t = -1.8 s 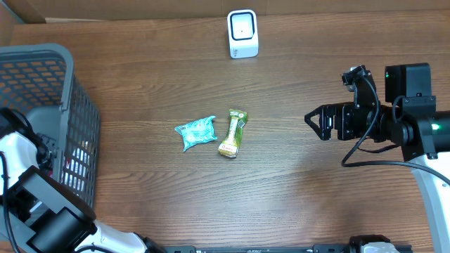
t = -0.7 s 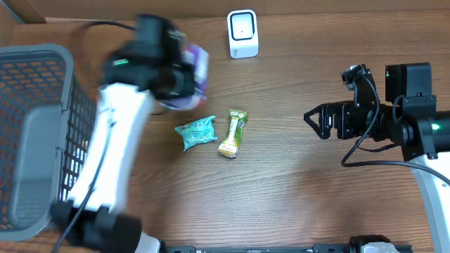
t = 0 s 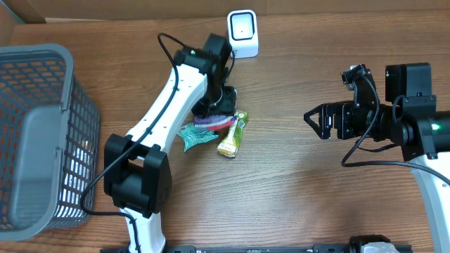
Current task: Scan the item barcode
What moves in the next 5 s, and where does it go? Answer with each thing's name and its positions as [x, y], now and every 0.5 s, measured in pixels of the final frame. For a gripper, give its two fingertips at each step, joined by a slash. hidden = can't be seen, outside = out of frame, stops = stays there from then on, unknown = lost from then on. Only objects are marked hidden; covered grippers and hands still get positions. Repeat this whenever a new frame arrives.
purple packet: [215, 111] [215, 102] stops
grey plastic basket: [41, 138] [41, 138] [41, 138] [41, 138] [41, 138] [41, 138] [41, 138] [44, 139] [49, 140] stops
robot's left gripper: [210, 114]/[230, 114] [144, 61]/[172, 54] outside/[20, 113] [24, 169]/[37, 139] [65, 190]/[78, 164] [62, 186]/[76, 163] [55, 172]/[71, 151] [62, 168]/[83, 152] [73, 175]/[95, 161] [80, 164]/[81, 164] [27, 114]/[27, 114]

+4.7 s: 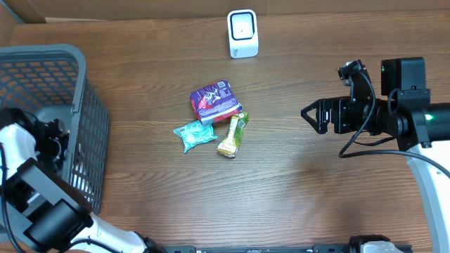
white tube with gold cap: hidden [22, 97] [164, 63] [255, 120] [258, 129] [261, 134] stops
robot's left gripper: [76, 161]/[77, 160] [15, 77]/[16, 77] [165, 48]/[166, 48] [258, 108]/[258, 108] [252, 122]/[281, 121] [242, 67]/[280, 67] [123, 60]/[169, 49] [51, 93]/[94, 69] [25, 101]/[69, 73] [21, 101]/[66, 74] [21, 101]/[65, 74]
robot's right gripper: [303, 114]/[333, 108] [302, 113]/[333, 108] [307, 106]/[337, 103] [348, 92]/[377, 105] [348, 93]/[376, 106] [342, 98]/[371, 110] [288, 112]/[312, 113] [281, 118]/[304, 120] [269, 128]/[290, 131] [261, 129]/[277, 132] [260, 132]/[273, 138]

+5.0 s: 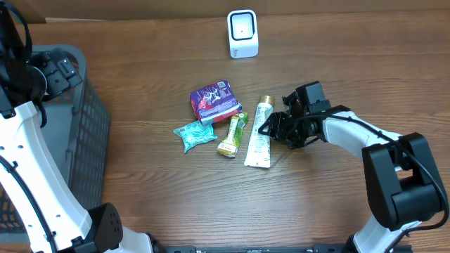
robot's right gripper: [260, 132]/[273, 138] [257, 135]/[270, 141] [257, 135]/[270, 141] [256, 135]/[270, 141] [255, 135]/[269, 142] [252, 135]/[267, 143] [246, 135]/[262, 144] [250, 136]/[261, 143] [254, 137]/[255, 137] [261, 142]/[262, 142] [260, 140]/[261, 140]

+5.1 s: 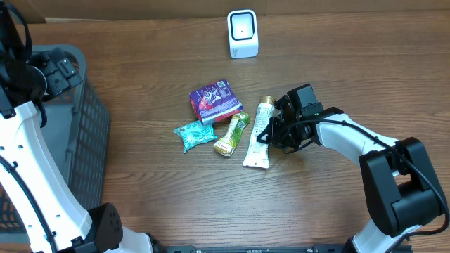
white tube with gold cap: [260, 134] [262, 124] [269, 130] [283, 102] hidden hidden [259, 19] [258, 25] [261, 35] hidden [371, 87]
robot's right gripper: [260, 141]/[260, 141] [261, 133]/[261, 133] [267, 139]/[268, 139] [289, 84]/[290, 84] [301, 57]/[302, 56] [275, 13]/[276, 13] [270, 25]/[270, 24] [267, 33]/[268, 32] [269, 32]/[269, 32] [261, 61]/[262, 60] [367, 92]/[368, 92]

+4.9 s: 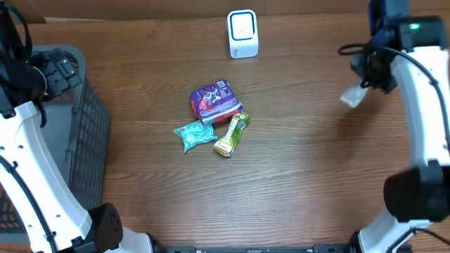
white tube with gold cap: [373, 79] [364, 118] [366, 129] stops
green and yellow pouch: [232, 135] [232, 135] [232, 135] [232, 135] [232, 135] [236, 137] [244, 144] [274, 142] stops
robot's right gripper: [371, 75]/[372, 76] [358, 109]/[365, 121] [327, 71]/[356, 91] [241, 110]/[269, 117] [221, 136]/[243, 142] [225, 141]/[240, 148] [239, 150]/[243, 152] [286, 145]/[290, 145] [254, 152]/[273, 148] [244, 144]/[266, 146] [255, 129]/[283, 137]

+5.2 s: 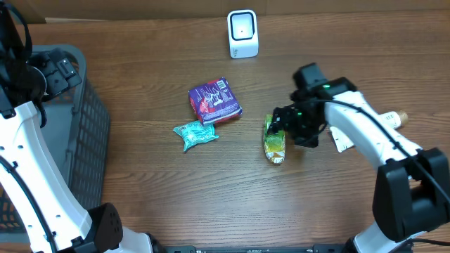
green and yellow pouch: [274, 139] [272, 138] [276, 138] [277, 138] [273, 140] [269, 142] [270, 141] [271, 139] [268, 127] [273, 106] [281, 100]
robot's right gripper: [269, 134]/[294, 143] [268, 152]/[280, 156] [280, 156]/[281, 156] [272, 152]/[289, 151] [268, 145]/[295, 145] [263, 161]/[287, 159] [268, 161]/[283, 160] [275, 153]/[278, 153] [269, 142]/[271, 142] [271, 115]/[273, 115] [282, 117]/[284, 117]

